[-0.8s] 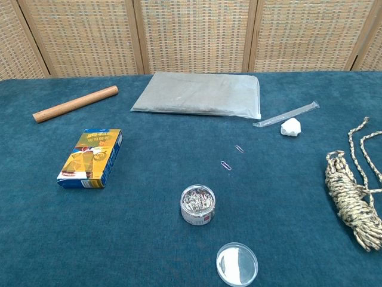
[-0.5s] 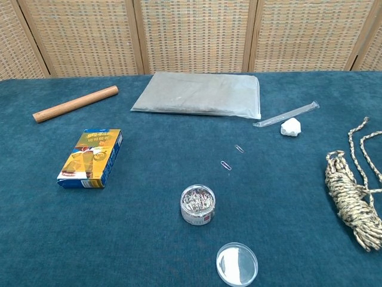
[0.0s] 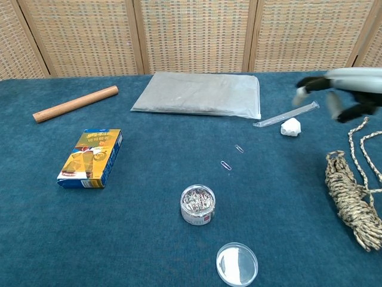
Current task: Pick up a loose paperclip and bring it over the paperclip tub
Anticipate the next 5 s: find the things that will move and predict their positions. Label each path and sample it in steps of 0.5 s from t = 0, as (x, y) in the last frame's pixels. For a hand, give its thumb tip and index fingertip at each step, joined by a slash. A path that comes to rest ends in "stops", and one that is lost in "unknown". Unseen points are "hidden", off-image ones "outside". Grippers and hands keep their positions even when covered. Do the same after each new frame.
robot hand: (332, 95)/(297, 103) (249, 126)/(228, 138) (245, 135)/(227, 147) (257, 133)/(242, 148) (272, 131)/(259, 142) (263, 140)/(255, 136) (248, 148)/(244, 138) (243, 151)/(241, 142) (244, 153)/(242, 145) (244, 154)/(245, 149) (238, 152)/(241, 148)

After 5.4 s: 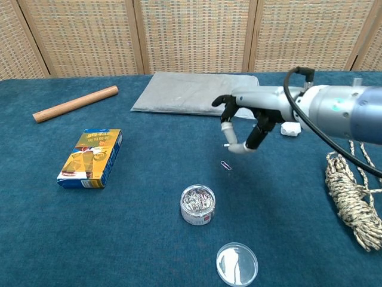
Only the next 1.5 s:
small silver paperclip: (230, 145) (212, 186) (196, 195) (196, 200)
robot hand: (230, 148)/(233, 144) (214, 189)/(218, 183) (196, 197)/(196, 188) (197, 203)/(180, 179)

